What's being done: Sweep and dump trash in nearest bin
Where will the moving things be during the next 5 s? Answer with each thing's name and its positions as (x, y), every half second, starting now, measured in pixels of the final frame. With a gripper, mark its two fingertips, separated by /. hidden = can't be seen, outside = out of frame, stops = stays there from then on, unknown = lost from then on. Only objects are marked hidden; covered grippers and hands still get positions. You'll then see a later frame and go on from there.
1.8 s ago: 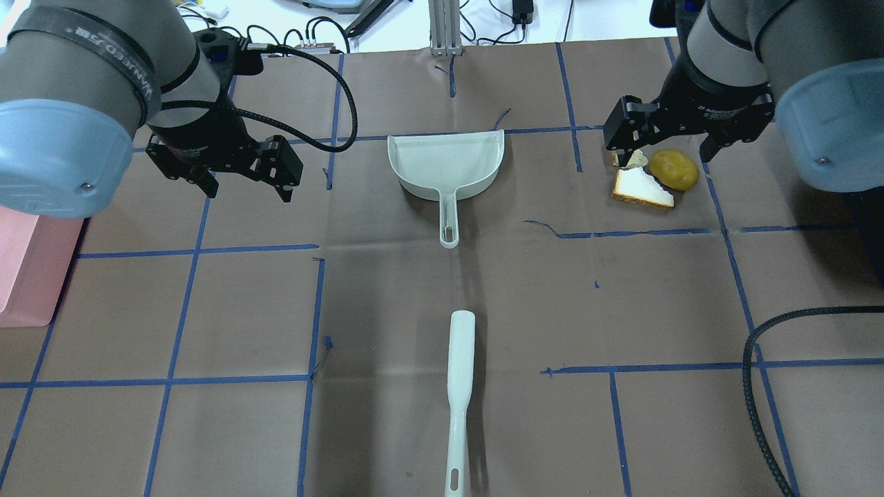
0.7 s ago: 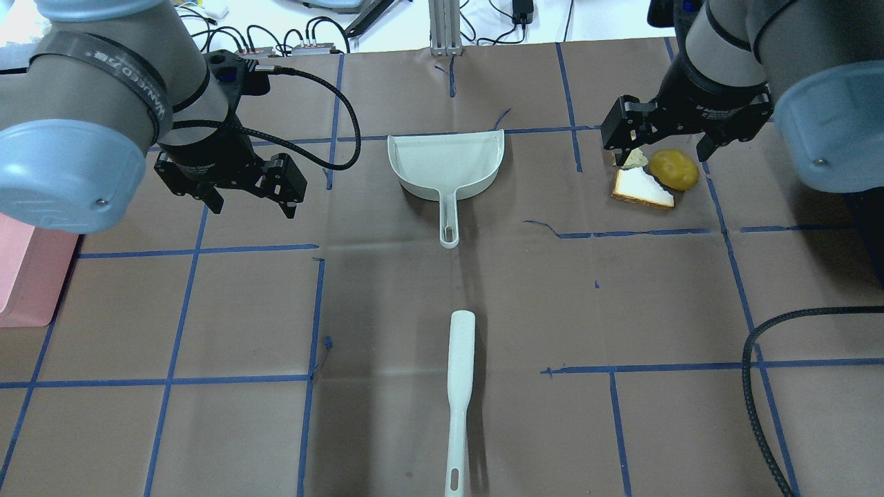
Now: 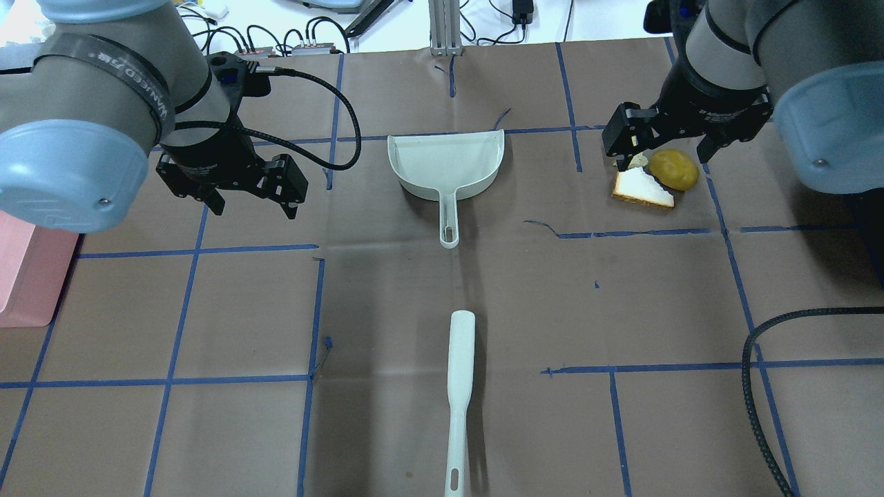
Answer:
robot's left gripper: (224, 210)/(291, 213) (266, 224)/(333, 222) (348, 299)/(414, 294) (392, 366)/(457, 364) (417, 392)/(480, 394) (428, 411)/(489, 415) (429, 432)/(488, 435) (430, 439)/(485, 441) (435, 439)/(481, 441) (436, 445)/(479, 446) (441, 446)/(477, 447)

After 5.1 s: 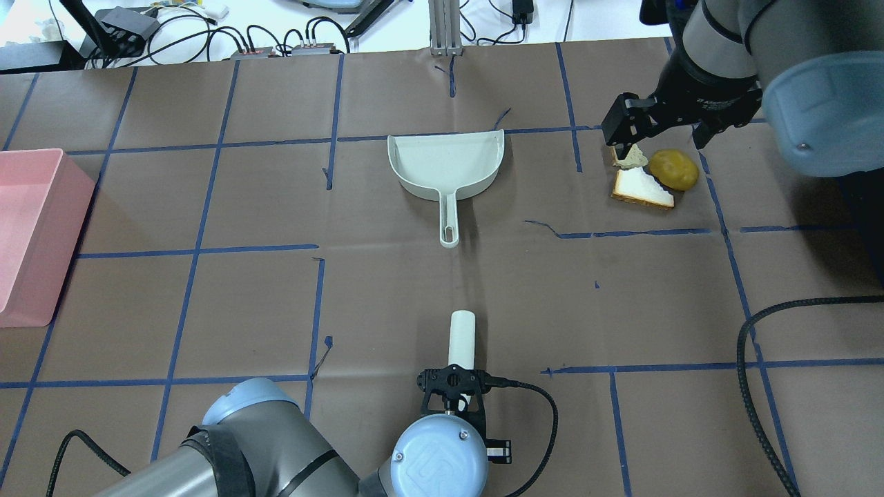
white hand brush: (459, 402) (449, 396) (434, 382) (412, 351) (390, 321) (368, 291) (337, 266) (316, 259) stops
robot's left gripper: (444, 446)/(474, 447) (447, 446)/(464, 446) (420, 434)/(438, 433) (396, 406)/(414, 406) (384, 364)/(403, 363) (368, 337)/(387, 336) (319, 308)/(338, 307) (303, 303)/(322, 303) stops
robot's right gripper: (622, 153)/(693, 143) (622, 153)/(693, 143) (622, 153)/(694, 143) (622, 155)/(693, 145) (621, 153)/(693, 144) (609, 151)/(678, 143) (566, 161)/(631, 153) (510, 160)/(572, 152) (447, 180)/(504, 174) (415, 201)/(468, 196) (425, 216)/(476, 210)

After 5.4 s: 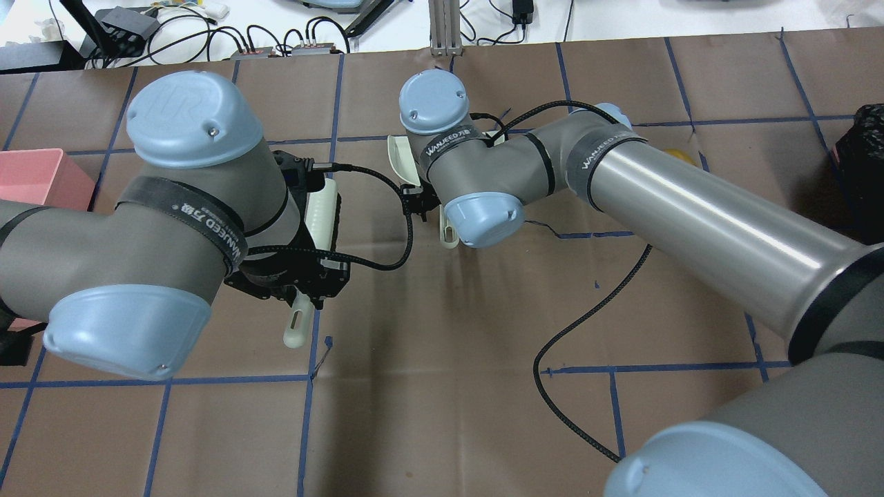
white hand brush: (312, 260) (307, 270) (301, 281) (298, 286) (301, 290) (306, 295) (309, 296) (313, 297) (318, 297) (347, 280) (415, 234)
pale green dustpan: (446, 171) (446, 171) (446, 171) (446, 171) (447, 171) (453, 149) (471, 138) (500, 133) (578, 140) (695, 147) (760, 153)
robot's left gripper: (298, 303)/(318, 302) (289, 316)/(309, 315) (285, 329)/(305, 328) (285, 329)/(304, 328) (288, 334)/(307, 333) (292, 338)/(312, 337) (298, 339)/(317, 338) (302, 340)/(321, 338) (307, 339)/(325, 337) (336, 323)/(354, 322) (386, 274)/(403, 275)
robot's right gripper: (429, 218)/(478, 211) (428, 219)/(477, 213) (430, 219)/(475, 213) (440, 219)/(466, 216) (448, 220)/(465, 217) (452, 198)/(470, 195) (476, 174)/(495, 170) (533, 167)/(551, 158) (639, 173)/(655, 161) (795, 170)/(803, 153) outside

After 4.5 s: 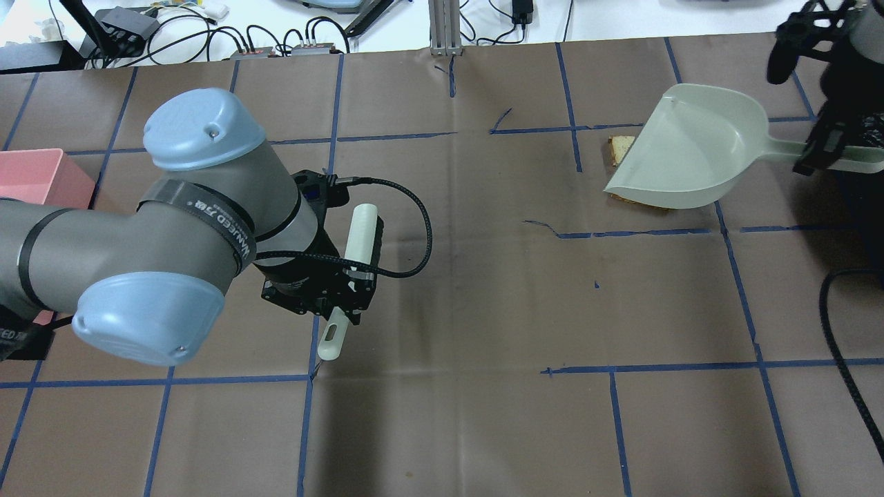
white hand brush: (349, 279) (421, 230) (493, 193) (548, 179) (582, 176) (606, 184) (626, 192) (645, 199) (676, 204) (709, 205) (699, 196)
pale green dustpan: (704, 148) (765, 154) (803, 159) (802, 161) (793, 159) (774, 158) (760, 160) (748, 164) stops
large bread slice: (641, 189) (641, 189) (641, 189) (641, 189) (642, 190) (644, 190) hidden hidden (717, 189) hidden hidden
robot's left gripper: (338, 320)/(356, 318) (392, 269)/(410, 271) (476, 228)/(493, 230) (530, 205)/(546, 207) (558, 201)/(573, 201) (583, 218)/(597, 219) (598, 234)/(612, 235) (618, 243)/(634, 243) (657, 248)/(673, 247) (704, 248)/(721, 246) (703, 242)/(720, 240)
robot's right gripper: (807, 168)/(814, 151) outside outside outside outside (876, 134)/(869, 119) (846, 143)/(840, 127) (837, 150)/(831, 135) stops

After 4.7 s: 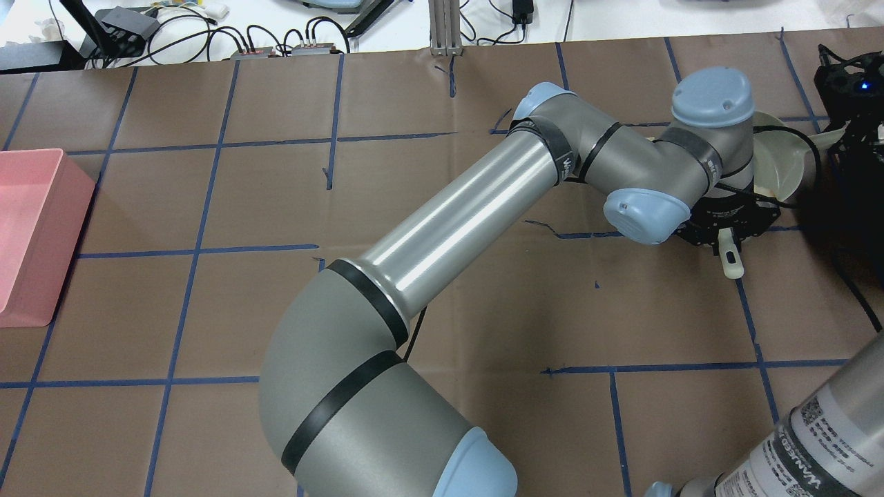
white hand brush: (721, 206) (687, 191) (653, 176) (629, 170) (625, 172) (644, 178) (674, 188) (703, 195) (721, 200) (728, 210) (675, 220)
pale green dustpan: (749, 164) (746, 164) (742, 164) (740, 164) (738, 164) (735, 164) (733, 164) stops
robot's left gripper: (713, 250)/(731, 247) (682, 229)/(699, 228) (629, 205)/(644, 205) (605, 203)/(619, 205) (601, 208)/(615, 210) (614, 216)/(628, 218) (658, 226)/(674, 226) (692, 234)/(709, 234) (710, 240)/(727, 239) (731, 259)/(751, 257) (683, 252)/(702, 251)
robot's right gripper: (838, 148)/(832, 133) (835, 148)/(829, 133) (829, 148)/(823, 133) (828, 148)/(822, 133) (826, 148)/(820, 133) (822, 149)/(816, 134) (819, 150)/(814, 135) (820, 149)/(814, 135) (819, 149)/(813, 135) stops

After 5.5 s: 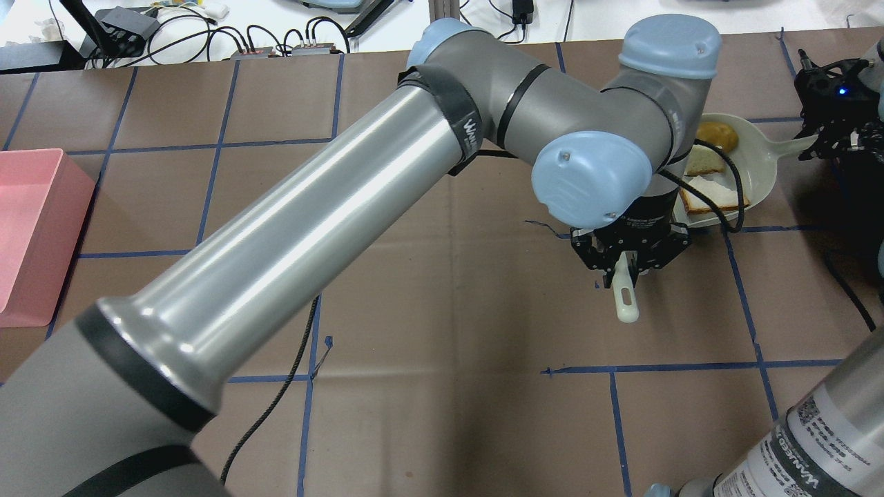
white hand brush: (623, 231) (547, 298) (491, 349) (473, 369) (455, 389) (447, 400) (447, 398) (451, 394) (454, 396) stops
pale green dustpan: (722, 166) (714, 165) (708, 161) (705, 152) (703, 143) (719, 134) (781, 140) (868, 165) hidden hidden hidden
large bread slice: (713, 196) (705, 194) (699, 190) (696, 182) (693, 174) (708, 168) (767, 176) (863, 202) hidden hidden hidden
small bread piece: (703, 159) (695, 156) (690, 151) (687, 142) (685, 132) (698, 122) (756, 125) (850, 149) hidden hidden hidden
yellow-brown potato: (713, 138) (704, 136) (698, 131) (696, 121) (694, 112) (708, 100) (768, 101) (862, 124) hidden hidden hidden
robot's left gripper: (606, 284)/(625, 284) (525, 347)/(544, 348) (467, 405)/(485, 405) (440, 433)/(458, 434) (440, 438)/(457, 438) (438, 444)/(454, 444) (441, 442)/(458, 442) (445, 437)/(462, 436) (451, 442)/(468, 441) stops
robot's right gripper: (808, 154)/(802, 140) (801, 154)/(795, 139) (790, 151)/(785, 137) (786, 146)/(780, 131) (791, 135)/(786, 119) (819, 122)/(812, 105) outside outside outside outside outside

